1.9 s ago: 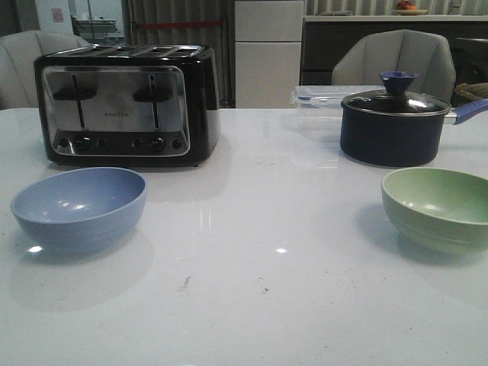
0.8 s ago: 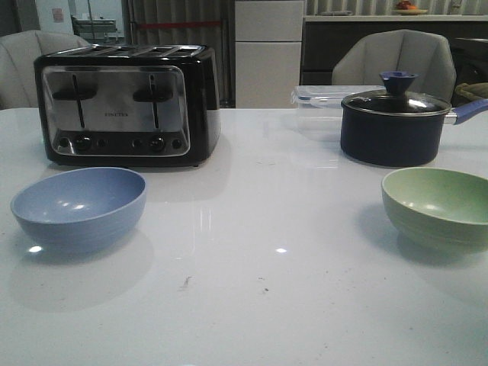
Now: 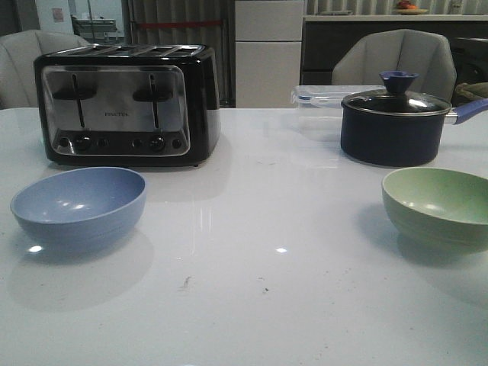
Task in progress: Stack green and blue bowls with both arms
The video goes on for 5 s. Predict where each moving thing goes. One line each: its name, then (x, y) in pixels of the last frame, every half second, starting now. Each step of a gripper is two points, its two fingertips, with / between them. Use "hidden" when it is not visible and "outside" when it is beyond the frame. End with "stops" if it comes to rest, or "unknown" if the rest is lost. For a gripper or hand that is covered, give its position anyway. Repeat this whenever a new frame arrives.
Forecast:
green bowl: (444, 210) (444, 210) (445, 210) (434, 195) (358, 186) (267, 222) (264, 238) stops
blue bowl: (79, 209) (79, 209) (79, 209) (79, 209) (79, 209) (79, 209) (79, 209) (79, 209) (79, 209) (77, 210) (93, 181)
robot's left gripper: outside outside outside outside outside outside outside outside outside (16, 213)/(43, 214) (52, 180)/(63, 180)
robot's right gripper: outside outside outside outside (385, 156)/(401, 155) (306, 214)/(321, 212) (294, 186)/(327, 183) (378, 71)/(418, 68) (441, 36)/(483, 36) stops

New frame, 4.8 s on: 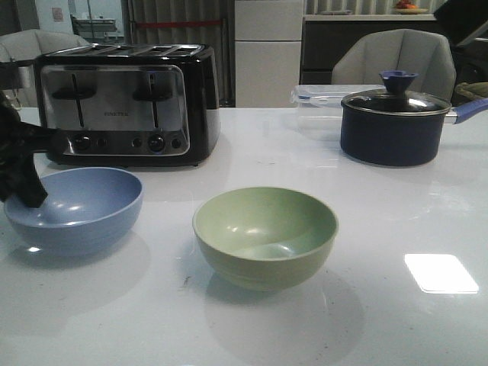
blue bowl: (74, 210) (172, 152) (261, 156) (267, 215) stops
robot's left gripper: (29, 212)/(40, 212) (134, 115)/(144, 115) (211, 148)/(221, 149) (210, 195)/(237, 198) (168, 99)/(203, 103) outside outside outside outside outside outside
robot's right gripper: (441, 36)/(482, 36) (441, 36)/(482, 36) (441, 36)/(482, 36) (441, 36)/(482, 36) (441, 36)/(482, 36) (486, 45)/outside outside outside stops

